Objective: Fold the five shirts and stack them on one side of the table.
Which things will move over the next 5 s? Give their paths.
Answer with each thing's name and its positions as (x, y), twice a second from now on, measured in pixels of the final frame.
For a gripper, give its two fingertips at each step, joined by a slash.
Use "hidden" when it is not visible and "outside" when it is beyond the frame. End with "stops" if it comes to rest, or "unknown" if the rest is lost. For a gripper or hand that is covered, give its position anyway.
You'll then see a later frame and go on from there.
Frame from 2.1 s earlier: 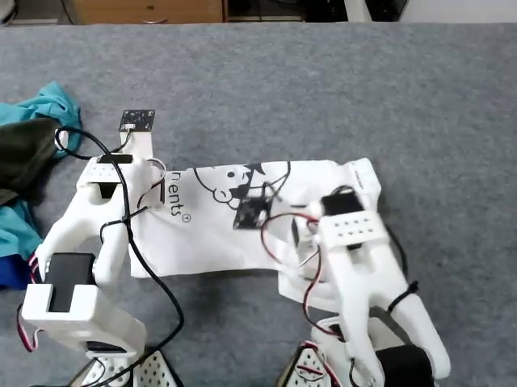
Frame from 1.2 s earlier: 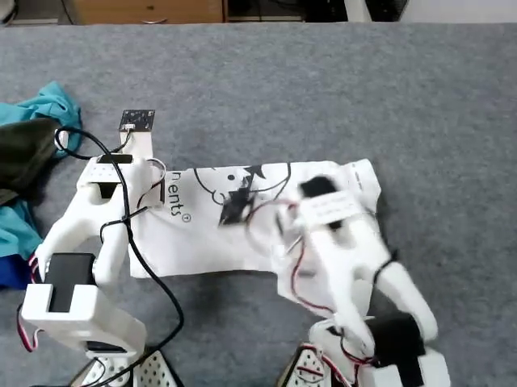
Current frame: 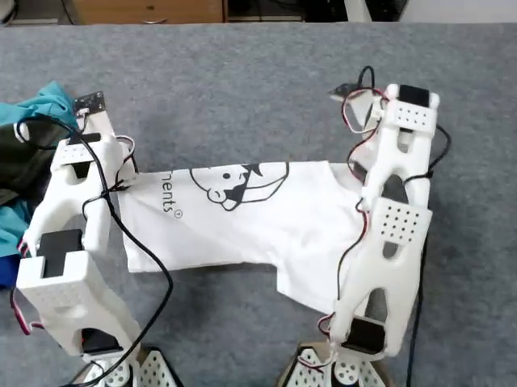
white printed T-shirt: (258, 221) (258, 221) (258, 221) (258, 221) (258, 221) (258, 221) (257, 219) (253, 216) (250, 213) stops
left gripper: (129, 179)/(122, 181) (136, 163)/(124, 164) (130, 193)/(119, 194) (122, 208)/(113, 210) stops
right gripper: (364, 175)/(359, 181) (386, 151)/(378, 160) (358, 187)/(350, 203) (313, 246)/(309, 268) (293, 271)/(296, 294) (291, 282)/(296, 300) (290, 279)/(292, 288) (286, 252)/(288, 260) (290, 230)/(291, 238) (298, 215)/(298, 223) (306, 200)/(305, 208)

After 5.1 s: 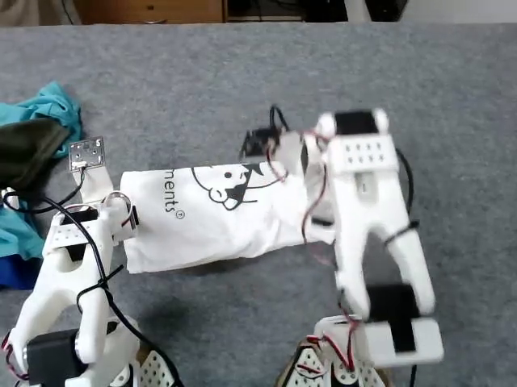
left gripper: (119, 206)/(110, 209) (119, 206)/(110, 209) (119, 206)/(110, 209) (121, 206)/(112, 209) (121, 206)/(112, 209) (121, 207)/(112, 209) (122, 207)/(112, 209) (126, 208)/(110, 211) (130, 208)/(110, 212) (134, 209)/(120, 212) (137, 210)/(129, 212)
right gripper: (308, 197)/(306, 205) (306, 218)/(304, 226) (322, 161)/(318, 173) (310, 177)/(306, 188) (276, 176)/(273, 186) (313, 150)/(307, 160) (336, 184)/(330, 191) (366, 195)/(358, 203) (389, 205)/(381, 213) (387, 210)/(379, 218) (385, 215)/(376, 223)

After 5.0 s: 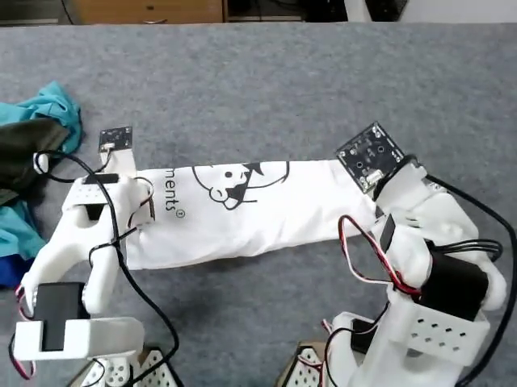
white printed T-shirt: (247, 210) (249, 209) (252, 208) (251, 208) (247, 210) (246, 210) (248, 210) (263, 208) (287, 203) (306, 200) (314, 196)
left gripper: (137, 210)/(129, 212) (149, 200)/(141, 201) (161, 190)/(153, 190) (158, 192)/(143, 193) (144, 207)/(118, 213) (144, 215)/(124, 219) (153, 213)/(146, 214) (206, 199)/(199, 200) (275, 180)/(268, 180) (326, 166)/(319, 166) (360, 168)/(344, 170)
right gripper: (385, 215)/(376, 223) (413, 220)/(403, 226) (440, 225)/(431, 230) (455, 228)/(445, 231) (448, 228)/(438, 232) (442, 229)/(432, 233) (442, 229)/(432, 233) (458, 235)/(449, 238) (488, 246)/(478, 249) (499, 253)/(489, 256) (498, 254)/(488, 257)

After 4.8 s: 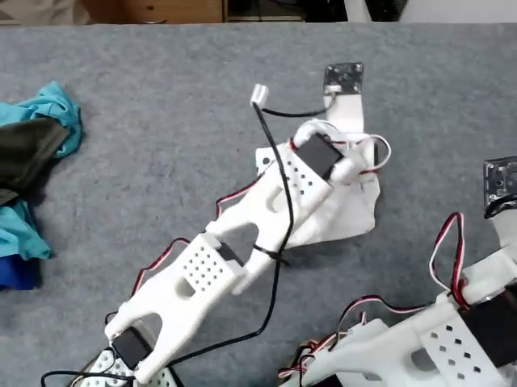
left gripper: (352, 170)/(344, 170) (371, 164)/(343, 170) (257, 100)/(237, 109) (203, 147)/(189, 151) (175, 177)/(165, 180) (164, 196)/(156, 199) stops
right gripper: (499, 255)/(490, 257) (496, 253)/(486, 256) (414, 198)/(405, 205) (326, 169)/(320, 177) (312, 162)/(306, 169) (346, 168)/(340, 175) (380, 156)/(374, 163) (292, 162)/(287, 169) (326, 179)/(321, 187) (371, 196)/(365, 203) (368, 179)/(362, 186)

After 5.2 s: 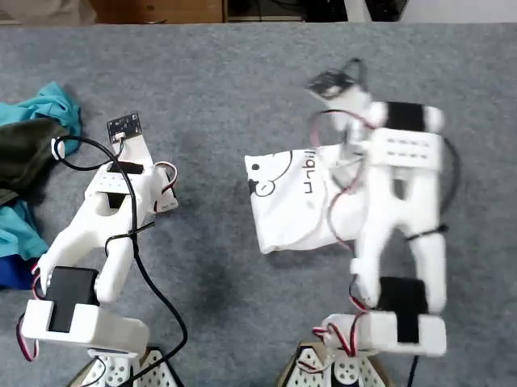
left gripper: (164, 196)/(156, 199) (164, 196)/(156, 199) (164, 196)/(156, 199) (164, 196)/(156, 199) (177, 193)/(169, 196) (209, 186)/(201, 188) (241, 178)/(233, 180) (261, 173)/(253, 174) (262, 170)/(254, 171) (255, 166)/(247, 167) (206, 181)/(198, 180)
right gripper: (352, 164)/(347, 171) (321, 182)/(315, 189) (359, 197)/(354, 204) (367, 191)/(359, 200) (348, 180)/(337, 191) (353, 196)/(342, 206) (358, 213)/(347, 221) (370, 214)/(357, 221) (385, 205)/(371, 212) (395, 200)/(380, 207) (386, 213)/(388, 218)

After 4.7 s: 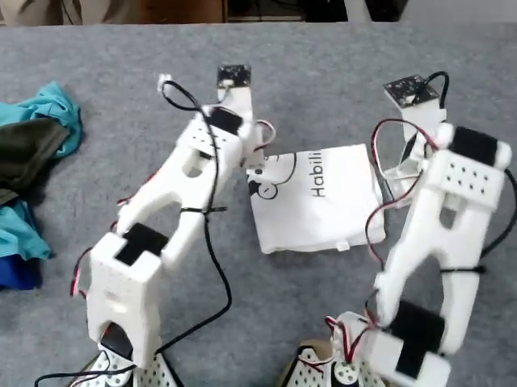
white printed T-shirt: (315, 199) (315, 199) (315, 199) (330, 182) (348, 162) (379, 156) (408, 168) stops
left gripper: (250, 164)/(242, 164) (177, 192)/(169, 191) (145, 223)/(137, 224) (137, 229)/(129, 230) (136, 228)/(128, 230) (135, 228)/(127, 230) (135, 228)/(127, 230) (123, 223)/(115, 225) (67, 224)/(59, 229) (10, 239)/(2, 246) outside
right gripper: (404, 187)/(388, 194) (374, 231)/(388, 235) (342, 213)/(374, 221) (357, 189)/(386, 197) (383, 163)/(404, 170) (418, 157)/(431, 162) (449, 168)/(462, 173) (457, 168)/(474, 174) (466, 171)/(482, 179) (474, 151)/(491, 159) (473, 129)/(492, 136)

